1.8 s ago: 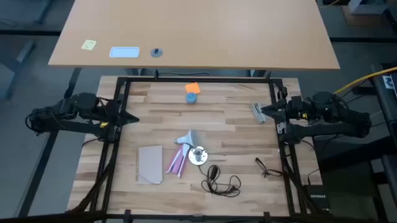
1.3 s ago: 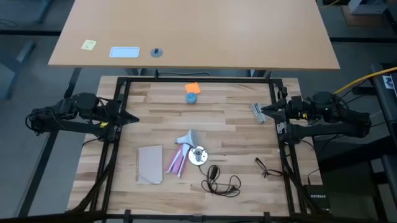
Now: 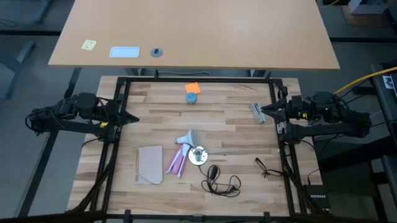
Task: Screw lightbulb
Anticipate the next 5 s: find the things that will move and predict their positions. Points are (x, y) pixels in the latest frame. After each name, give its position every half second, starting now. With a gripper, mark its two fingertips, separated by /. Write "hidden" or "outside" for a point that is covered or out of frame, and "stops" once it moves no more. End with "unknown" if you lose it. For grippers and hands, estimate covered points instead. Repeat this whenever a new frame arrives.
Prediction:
robot's left gripper: (140, 120)/(140, 120) (140, 108)/(140, 108) (156, 113)/(156, 113) (169, 131)/(169, 131) (169, 153)/(169, 153) (167, 156)/(170, 160) (171, 161)/(175, 165) (170, 161)/(174, 165) (169, 160)/(171, 162) (168, 158)/(170, 160) (166, 153)/(167, 153)
robot's right gripper: (260, 110)/(260, 108) (259, 107)/(259, 105) (245, 114)/(245, 112) (227, 122)/(228, 120) (224, 128)/(224, 126) stops

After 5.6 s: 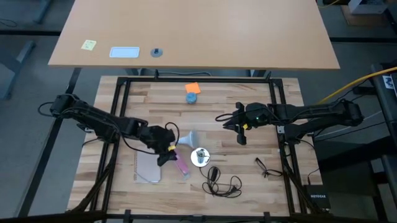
pink plastic package: (179, 163) (180, 164) (181, 164) (181, 164) (180, 164) (180, 164) (179, 163) (178, 162) (178, 146) (171, 118) (167, 101)
robot's left gripper: (176, 155)/(177, 159) (181, 149)/(180, 157) (182, 151)/(180, 159) (187, 153)/(186, 160) (183, 157)/(180, 165) (182, 158)/(178, 165) (181, 161)/(176, 168) (180, 161)/(178, 166) (182, 148)/(181, 154) (171, 114)/(173, 120) (166, 98)/(169, 102)

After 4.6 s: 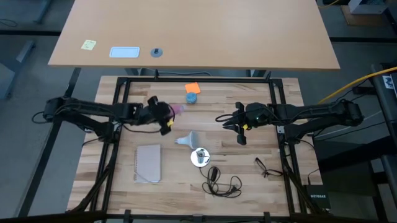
pink plastic package: (169, 112) (167, 100) stops
robot's left gripper: (170, 110)/(173, 115) (165, 97)/(169, 101) (169, 98)/(172, 102) (169, 100)/(173, 103) (168, 99)/(173, 102) (167, 100)/(172, 102) (166, 100)/(173, 105) (166, 93)/(174, 97) (166, 112)/(171, 116) (161, 138)/(166, 143) (156, 157)/(160, 164)

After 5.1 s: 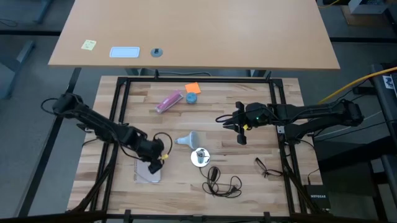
gray spiral notebook: (148, 164) (147, 159) (145, 145) (145, 136) (144, 139) (143, 142) (143, 140) (143, 138) (144, 129) (144, 119) (144, 111)
robot's left gripper: (154, 160)/(159, 167) (149, 160)/(155, 168) (147, 134)/(153, 141) (146, 118)/(154, 124) (149, 133)/(156, 140) (140, 154)/(147, 161) (136, 157)/(145, 163) (137, 146)/(146, 151) (140, 120)/(150, 122) (152, 130)/(160, 135) (176, 133)/(180, 142)

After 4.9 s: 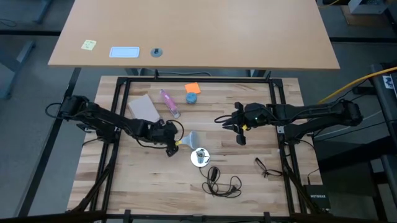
white lightbulb: (188, 140) (188, 140) (189, 140) (189, 140) (190, 140) (192, 137) (195, 133) (197, 130) (198, 127) stops
robot's left gripper: (174, 133)/(179, 142) (184, 139)/(185, 149) (184, 133)/(185, 143) (183, 134)/(183, 144) (188, 137)/(189, 146) (189, 138)/(190, 144) (191, 135)/(192, 140) (194, 131)/(195, 136) (198, 126)/(199, 131) (198, 130)/(199, 135) (198, 130)/(199, 135)
robot's right gripper: (223, 128)/(223, 126) (221, 130)/(221, 129) (220, 132)/(220, 130) (217, 130)/(217, 128) (217, 130)/(217, 128) (217, 130)/(217, 128) (217, 130)/(217, 128) (214, 129)/(214, 127) (212, 132)/(212, 130) (210, 125)/(210, 123) (209, 125)/(210, 123)

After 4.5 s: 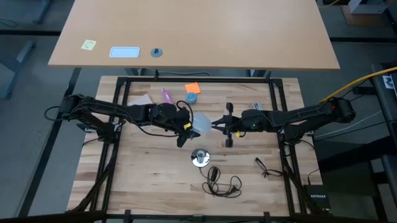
white lightbulb: (199, 125) (199, 125) (199, 125) (200, 130) (202, 140) (204, 149) (204, 149) (203, 147) (203, 149) (203, 148) (204, 140)
round lamp socket: (200, 157) (200, 157) (200, 157) (200, 157) (200, 157) (200, 157) (200, 157) (200, 157) (201, 158) (201, 156) (202, 148)
robot's left gripper: (198, 130)/(199, 135) (198, 130)/(199, 135) (199, 129)/(199, 135) (197, 136)/(197, 142) (198, 146)/(199, 153) (208, 152)/(209, 159) (206, 148)/(207, 155) (206, 146)/(208, 152) (205, 148)/(207, 155) (205, 148)/(207, 155) (205, 139)/(207, 145)
robot's right gripper: (210, 125)/(210, 123) (209, 125)/(210, 123) (210, 126)/(211, 123) (213, 139)/(213, 137) (215, 144)/(215, 141) (214, 145)/(214, 143) (212, 146)/(212, 144) (212, 144)/(212, 142) (212, 144)/(212, 142) (212, 144)/(212, 142) (213, 139)/(214, 137)

